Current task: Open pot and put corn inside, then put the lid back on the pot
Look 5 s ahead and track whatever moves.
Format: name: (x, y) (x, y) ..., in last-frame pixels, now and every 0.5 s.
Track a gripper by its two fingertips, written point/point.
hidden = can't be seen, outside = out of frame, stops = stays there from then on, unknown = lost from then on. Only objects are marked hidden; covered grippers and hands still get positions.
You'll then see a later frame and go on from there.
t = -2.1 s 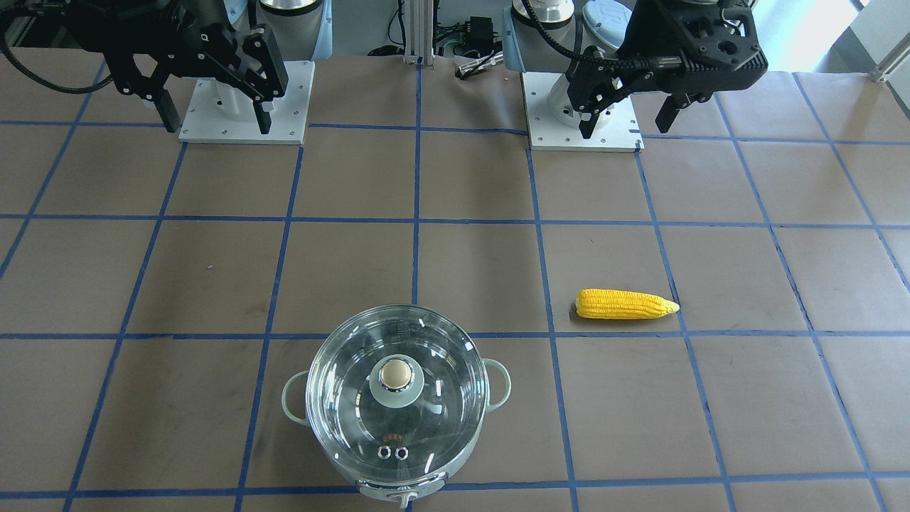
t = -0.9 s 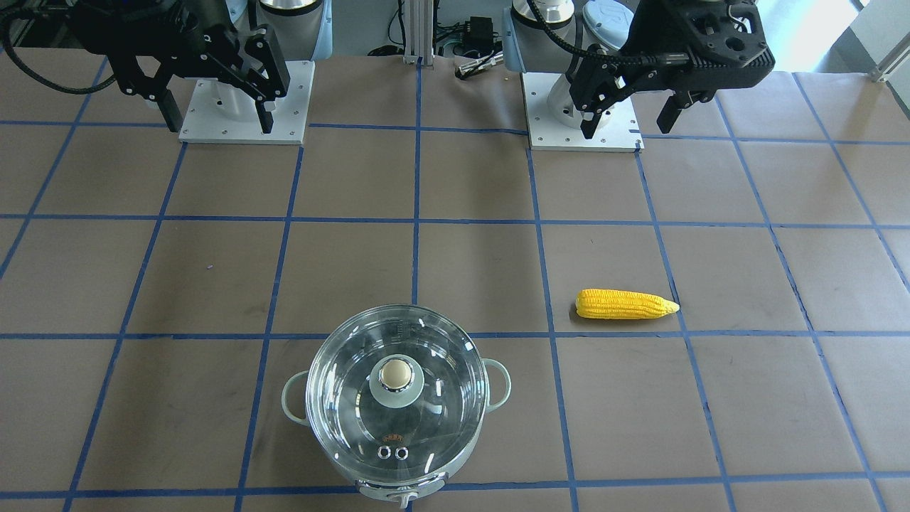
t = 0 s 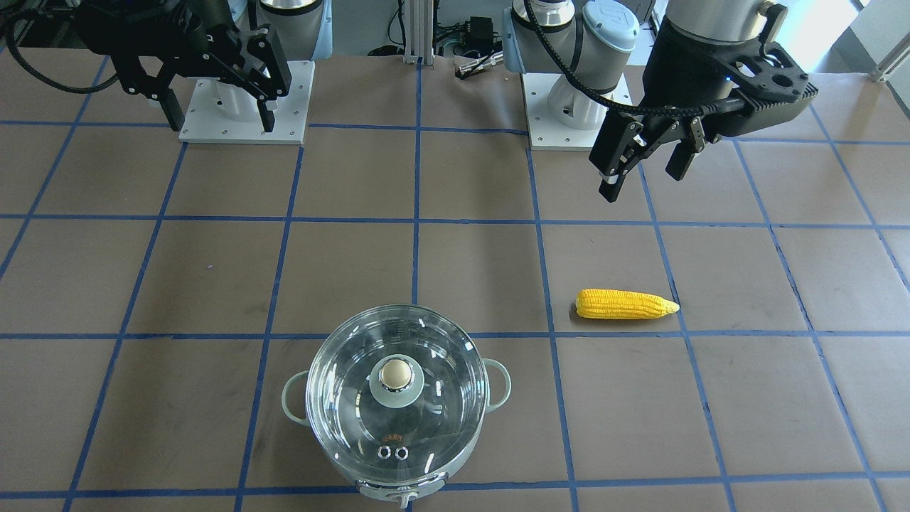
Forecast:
robot's left gripper: (670, 178)/(609, 198) (663, 176)/(625, 212) (674, 182)/(665, 231) (650, 199)/(664, 253) (643, 224)/(657, 277) (630, 254)/(645, 302) (621, 267)/(633, 314) (628, 281)/(638, 328) (628, 280)/(637, 326) (623, 278)/(632, 324) (621, 278)/(630, 323)

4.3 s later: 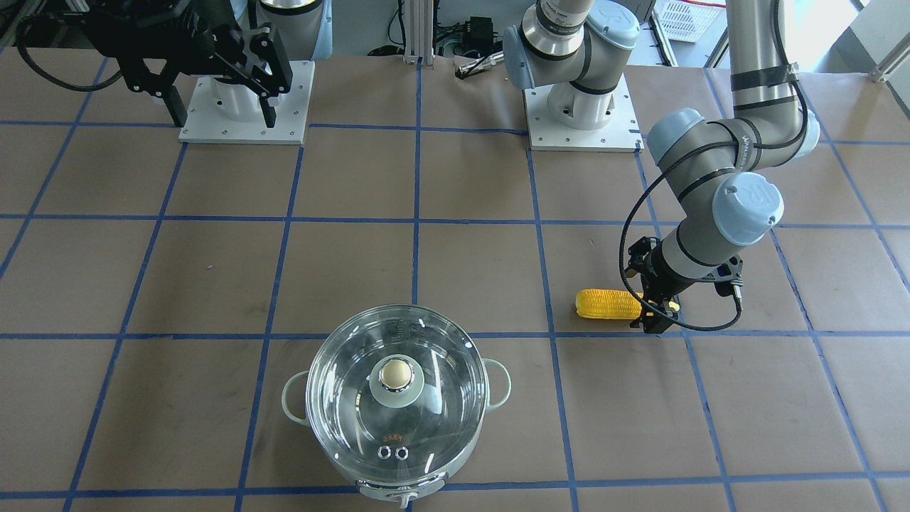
robot's left gripper: (626, 279)/(635, 325) (622, 278)/(630, 323) (621, 278)/(629, 323) (620, 278)/(628, 323) (618, 277)/(626, 322) (618, 280)/(625, 322) (616, 291)/(620, 312) stops
robot's right gripper: (272, 129)/(189, 127) (273, 129)/(190, 126) (273, 128)/(191, 126) (273, 128)/(191, 126) (274, 128)/(191, 126) (273, 128)/(191, 125) (273, 127)/(191, 125) (274, 127)/(191, 125) (281, 159)/(199, 157) (331, 291)/(250, 290) (421, 360)/(347, 362)

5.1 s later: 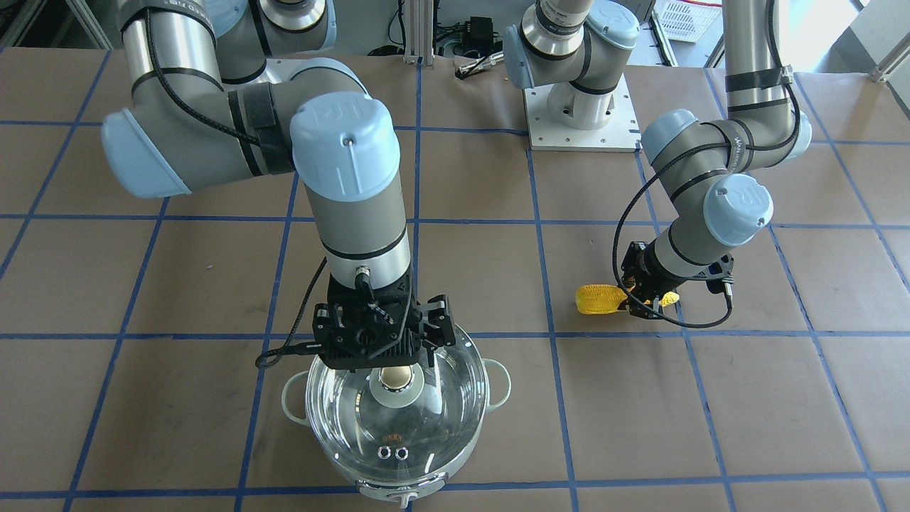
yellow corn cob: (626, 300) (626, 293) (627, 286) (629, 280) (651, 284) (617, 306) (548, 338) (479, 371) (435, 389) (414, 392) (400, 390)
glass pot lid: (397, 390) (394, 390) (391, 391) (382, 384) (298, 298) (251, 245) (228, 213) (205, 181) stops
robot's left gripper: (619, 293)/(622, 308) (620, 292)/(623, 307) (618, 286)/(621, 301) (622, 272)/(625, 288) (650, 272)/(655, 289) (626, 286)/(632, 305) (548, 296)/(551, 315) (476, 358)/(476, 380) (426, 387)/(426, 409) (411, 385)/(412, 406) (397, 382)/(397, 403)
robot's right gripper: (426, 367)/(355, 370) (428, 382)/(363, 387) (417, 387)/(374, 390) (406, 381)/(367, 384) (339, 303)/(294, 306) (258, 188)/(210, 189) (226, 162)/(179, 163) stops

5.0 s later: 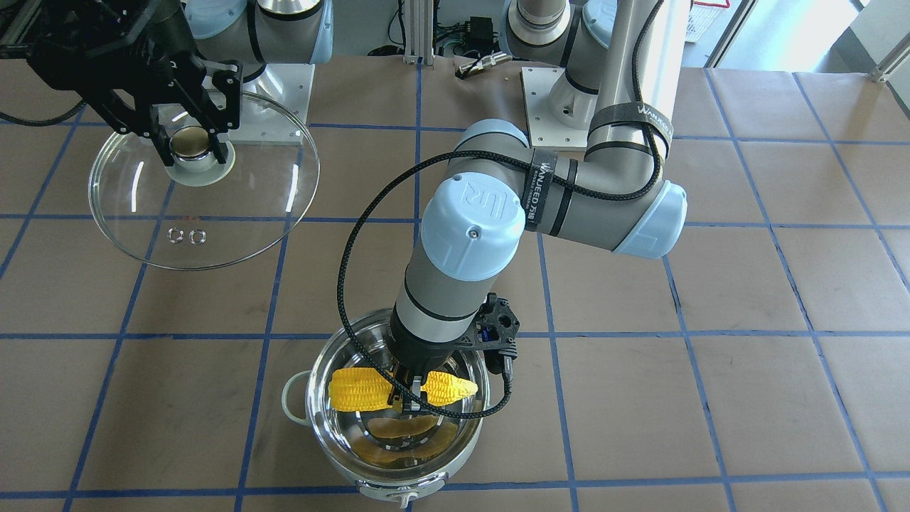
yellow corn cob: (400, 390) (398, 396) (397, 403) stops
glass pot lid: (205, 179) (206, 180) (207, 180) (211, 184) (252, 229) (293, 275) (334, 319) (377, 357) (401, 381) (402, 386) (402, 390)
robot's left gripper: (397, 382)/(397, 403) (396, 384)/(396, 406) (397, 385)/(398, 408) (398, 360)/(400, 424) (406, 343)/(406, 408) (482, 295)/(479, 361) (573, 254)/(561, 311) (602, 246)/(575, 294) stops
robot's right gripper: (223, 163)/(177, 164) (224, 163)/(177, 164) (225, 163)/(178, 164) (226, 163)/(179, 165) (225, 170)/(178, 172) (246, 230)/(199, 232) (365, 311)/(323, 314) (414, 353)/(375, 355) (420, 374)/(383, 376) (419, 381)/(382, 384) (419, 387)/(382, 389)

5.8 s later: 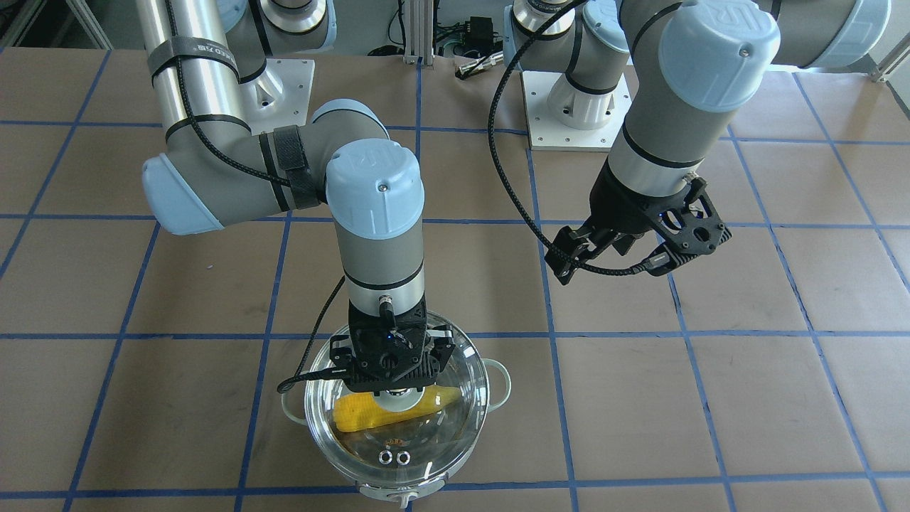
robot's left gripper: (616, 251)/(564, 278) (652, 203)/(587, 219) (658, 171)/(591, 186) (657, 171)/(587, 179) (665, 155)/(593, 161) (664, 143)/(590, 146) stops
robot's right gripper: (414, 391)/(377, 394) (414, 391)/(377, 394) (414, 390)/(377, 393) (415, 390)/(378, 392) (416, 389)/(379, 391) (415, 386)/(378, 389) (414, 383)/(377, 385) (414, 383)/(377, 386) (424, 379)/(361, 383) (379, 317)/(303, 319) (295, 179)/(217, 175)

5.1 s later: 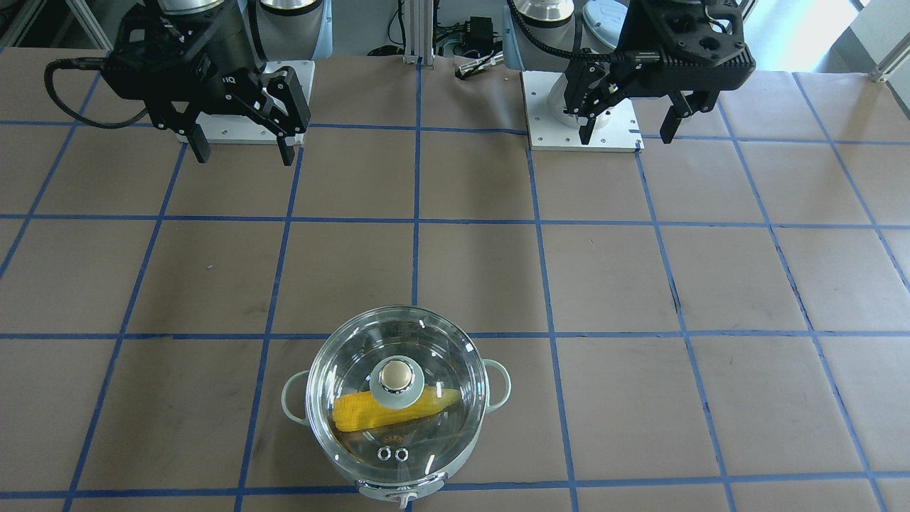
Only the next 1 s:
robot's right gripper: (290, 167)/(212, 163) (282, 149)/(205, 144) (281, 147)/(203, 140)

